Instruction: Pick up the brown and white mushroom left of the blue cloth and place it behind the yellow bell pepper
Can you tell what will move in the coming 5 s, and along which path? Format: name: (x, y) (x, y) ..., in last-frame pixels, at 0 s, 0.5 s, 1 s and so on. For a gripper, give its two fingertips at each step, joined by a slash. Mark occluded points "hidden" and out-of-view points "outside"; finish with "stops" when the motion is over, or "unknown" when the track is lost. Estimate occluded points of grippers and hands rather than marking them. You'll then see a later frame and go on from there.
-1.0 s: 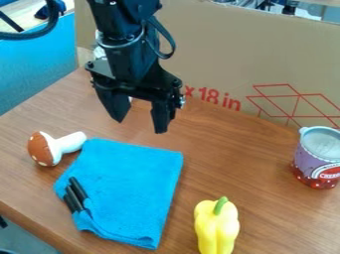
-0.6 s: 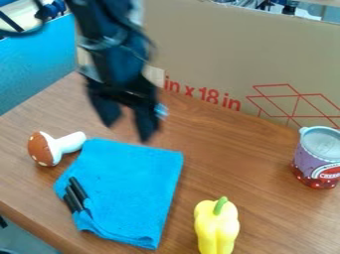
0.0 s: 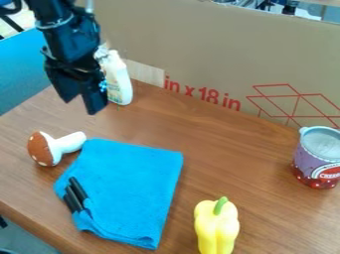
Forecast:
brown and white mushroom: (54, 147) (54, 147) (54, 147) (53, 147) (51, 152) (64, 126) (153, 106) (232, 151) (251, 179) (230, 174) (225, 173)
black robot gripper: (67, 102)/(92, 113) (54, 115)/(79, 128) (43, 129)/(70, 142) (47, 135)/(71, 150) (54, 147)/(67, 156) (66, 118)/(80, 126) (148, 95)/(166, 102) (226, 142)/(246, 151) (246, 169)/(267, 178) (223, 166)/(246, 173) (197, 141)/(227, 147)

